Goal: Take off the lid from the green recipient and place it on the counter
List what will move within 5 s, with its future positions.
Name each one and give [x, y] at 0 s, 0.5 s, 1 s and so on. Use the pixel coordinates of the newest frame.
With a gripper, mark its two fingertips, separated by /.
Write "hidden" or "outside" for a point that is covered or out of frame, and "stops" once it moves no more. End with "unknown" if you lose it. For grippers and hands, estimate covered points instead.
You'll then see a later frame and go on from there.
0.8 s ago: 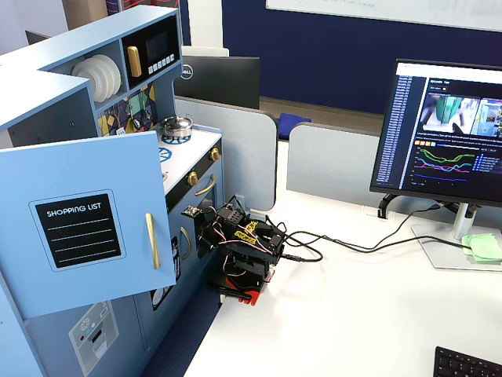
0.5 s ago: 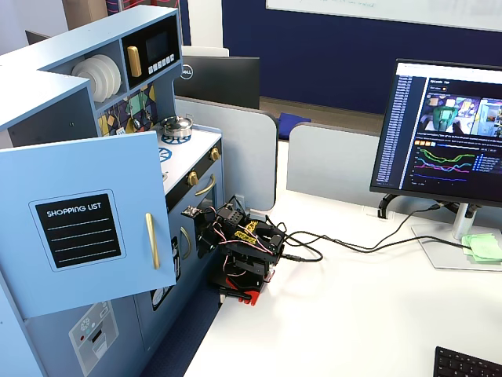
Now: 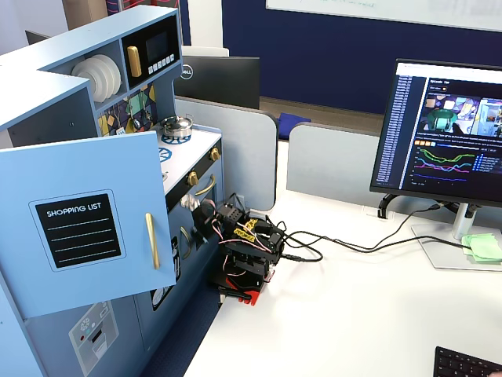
green lid: hidden hidden hidden hidden hidden [131, 128] [162, 130] [163, 139] [164, 148] [165, 158] [165, 158]
black robot gripper: [189, 248]/[186, 250] [147, 165]/[145, 170] [139, 149]/[133, 159] [137, 152]/[132, 160] [136, 153]/[132, 159] [142, 131]/[139, 135] [169, 134]/[165, 137] [173, 156]/[169, 159] [177, 179]/[173, 181] [181, 201]/[177, 203] [197, 253]/[194, 254]

